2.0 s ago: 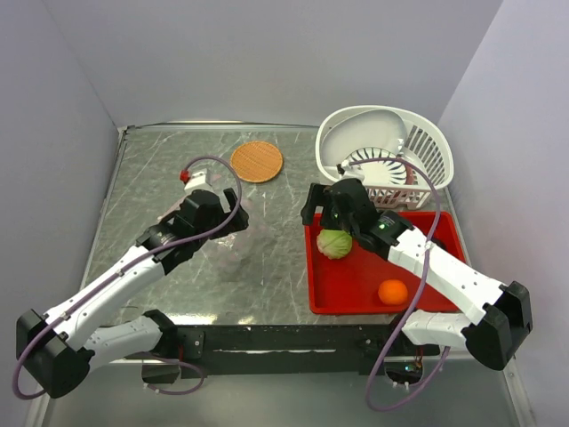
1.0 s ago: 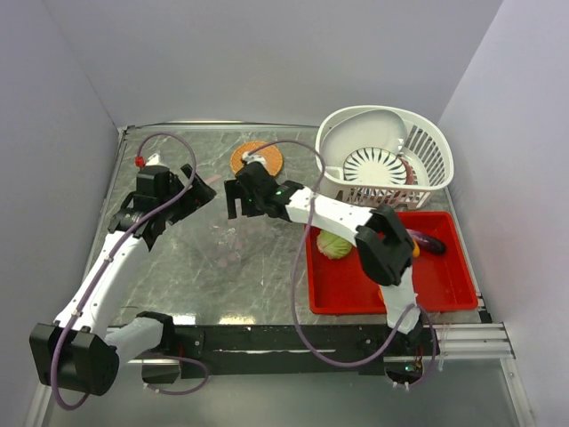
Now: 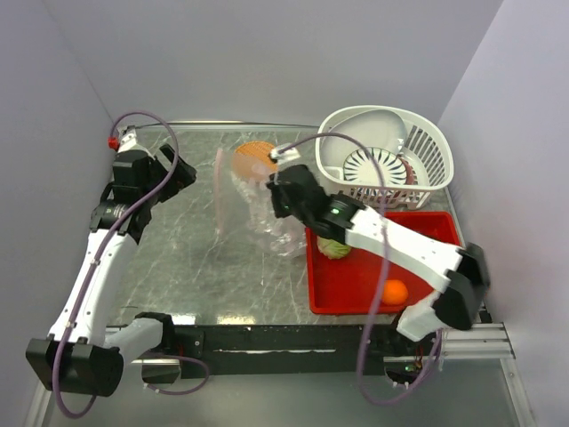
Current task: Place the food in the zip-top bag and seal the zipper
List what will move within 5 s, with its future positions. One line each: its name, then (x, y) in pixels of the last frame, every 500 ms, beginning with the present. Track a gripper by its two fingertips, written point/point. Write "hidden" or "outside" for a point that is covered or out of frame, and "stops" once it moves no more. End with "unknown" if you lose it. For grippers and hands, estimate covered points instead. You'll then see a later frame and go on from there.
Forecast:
clear zip-top bag: (259, 204) (277, 206) (274, 203) (270, 197) (267, 196) (261, 202) (245, 203) (225, 195) (189, 181) (163, 214) (175, 220)
robot's left gripper: (167, 186)/(193, 170) (182, 180)/(196, 172) (199, 186)/(209, 181) (211, 191)/(218, 188) (214, 192)/(221, 190) (219, 195)/(220, 195) (206, 196)/(206, 196) (183, 193)/(183, 193) (149, 179)/(149, 179) (181, 201)/(181, 201) (207, 207)/(207, 207)
robot's right gripper: (273, 197)/(273, 197) (301, 203)/(301, 203) (313, 202)/(313, 202) (312, 194)/(312, 194) (307, 191)/(307, 191) (296, 189)/(296, 189) (269, 193)/(269, 193) (234, 187)/(253, 183) (234, 184)/(264, 181) (232, 196)/(258, 194) (216, 205)/(234, 205)

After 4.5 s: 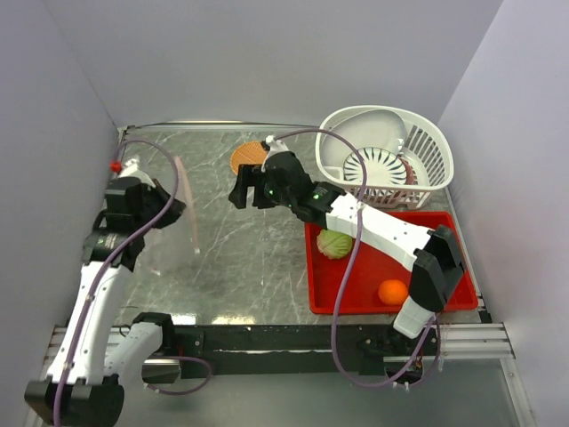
clear zip-top bag: (165, 219) (176, 221) (187, 222) (197, 226) (205, 227) (215, 219) (220, 216) (222, 216) (223, 216) stops
robot's left gripper: (183, 204)/(183, 204) (208, 207)/(208, 207) (211, 207)/(211, 207) (198, 201)/(198, 201) (203, 198)/(203, 198) (224, 201)/(224, 201) (231, 200)/(231, 200) (234, 201)/(234, 201) (235, 202)/(235, 202) (236, 203)/(236, 203) (241, 206)/(241, 206)
robot's right gripper: (230, 197)/(256, 195) (216, 205)/(233, 205) (214, 209)/(227, 209) (238, 210)/(239, 210) (248, 208)/(256, 208) (252, 202)/(272, 201) (324, 227)/(352, 237) (327, 227)/(350, 240) (325, 228)/(348, 241) (325, 227)/(340, 235) (339, 232)/(341, 233)

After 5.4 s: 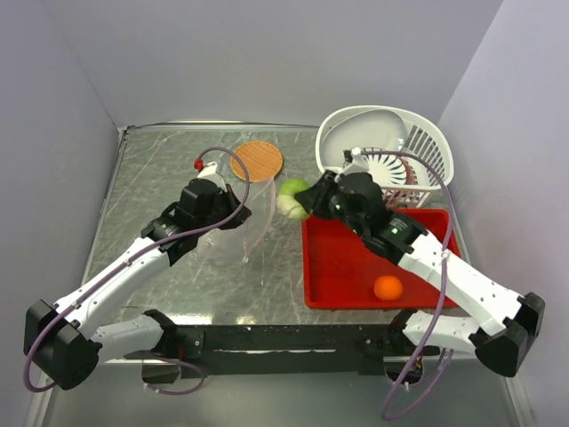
clear zip-top bag: (234, 221) (239, 224) (244, 223) (248, 222) (248, 221) (248, 223) (247, 225) (247, 227) (250, 223) stops
green cabbage: (294, 199) (277, 212) (273, 219) (274, 221) (225, 228) (227, 229) stops
round orange: (388, 288) (388, 288) (388, 288) (388, 288) (388, 288) (387, 288) (385, 286) (382, 282) (342, 222) (290, 206) (266, 223)
robot's left gripper: (250, 212)/(250, 212) (254, 208)/(254, 208) (258, 208)/(258, 208) (259, 203)/(259, 203) (257, 201)/(257, 201) (258, 206)/(258, 206) (258, 212)/(258, 212) (259, 213)/(259, 213) (265, 208)/(265, 208) (269, 202)/(269, 202) (269, 202)/(269, 202)
robot's right gripper: (299, 195)/(304, 196) (276, 207)/(284, 208) (266, 212)/(278, 213) (258, 213)/(287, 213) (279, 201)/(311, 205) (374, 250)/(399, 272) (381, 273)/(406, 293) (380, 275)/(393, 283) (338, 213)/(357, 223) (281, 191)/(301, 199) (271, 189)/(298, 200)

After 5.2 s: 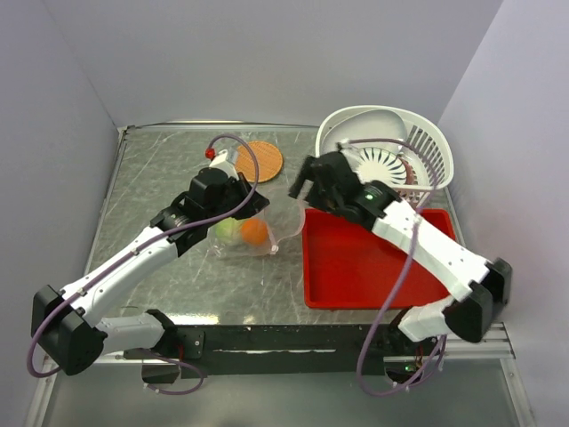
orange-red mango: hidden hidden (400, 239) (398, 238) (391, 235) (365, 220) (318, 197) (296, 209) (278, 220) stops
robot's right gripper: (293, 188)/(322, 201) (393, 231)/(410, 255) (407, 230)/(415, 256) (404, 229)/(409, 250) (402, 229)/(407, 244) (373, 216)/(382, 226) (313, 177)/(323, 183) (280, 184)/(309, 195) (377, 201)/(398, 225) (416, 227)/(425, 252) (423, 233)/(429, 258)

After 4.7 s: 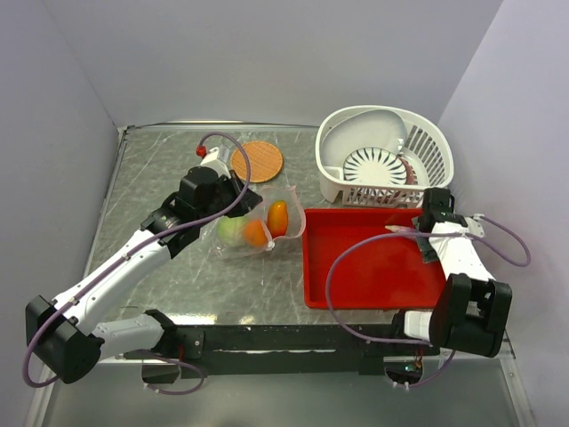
clear zip-top bag: (255, 222) (256, 222) (256, 222) (256, 222) (255, 221) (254, 221) (253, 220) (257, 219) (258, 219) (265, 202) (279, 201)
green cabbage: (232, 230) (233, 230) (233, 230) (233, 230) (234, 230) (234, 229) (234, 228) (234, 227) (235, 227) (255, 221) hidden
round orange: (257, 233) (257, 233) (257, 233) (257, 233) (259, 231) (259, 229) (258, 227) (258, 227) (258, 227) (263, 215) (280, 211)
orange-red mango: (277, 219) (278, 219) (278, 219) (278, 219) (279, 218) (279, 217) (277, 214) (277, 212) (277, 212) (273, 196) (281, 196)
purple eggplant: (413, 235) (413, 235) (412, 234) (359, 204) (304, 212) (272, 224) (263, 234) (263, 233) (263, 233) (265, 233) (283, 234)
robot's right gripper: (422, 232)/(429, 257) (423, 230)/(428, 254) (421, 229)/(426, 243) (365, 189)/(376, 201) (297, 175)/(311, 183) (274, 191)/(289, 197) (266, 193)/(290, 203) (310, 193)/(329, 203) (300, 220)/(316, 226) (294, 199)/(294, 199) (282, 191)/(282, 191)

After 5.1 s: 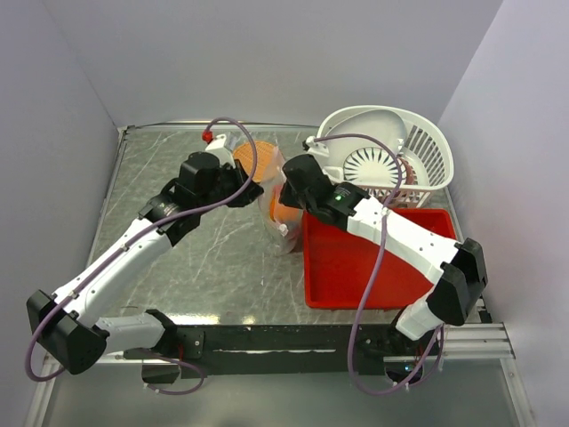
clear zip-top bag: (282, 202) (274, 198) (274, 200) (274, 202) (274, 201) (274, 203) (273, 202) (274, 200) (274, 198) stops
round orange: (284, 211) (269, 211) (269, 213) (269, 213) (270, 214) (270, 214) (270, 214) (270, 213) (270, 212) (268, 212) (266, 211)
orange-red mango: (283, 197) (272, 200) stops
purple eggplant: (288, 234) (276, 231) (276, 233) (276, 234) (277, 233) (276, 233) (276, 232) (276, 231) (275, 229) (273, 226) (272, 224)
robot's left gripper: (262, 189)/(262, 189) (264, 178)/(264, 178) (250, 183)/(269, 185) (247, 203)/(257, 204) (263, 236)/(273, 240) (265, 240)/(278, 245) (269, 242)/(283, 249) (269, 233)/(285, 241) (269, 234)/(288, 243) (266, 226)/(280, 230) (262, 224)/(266, 225)

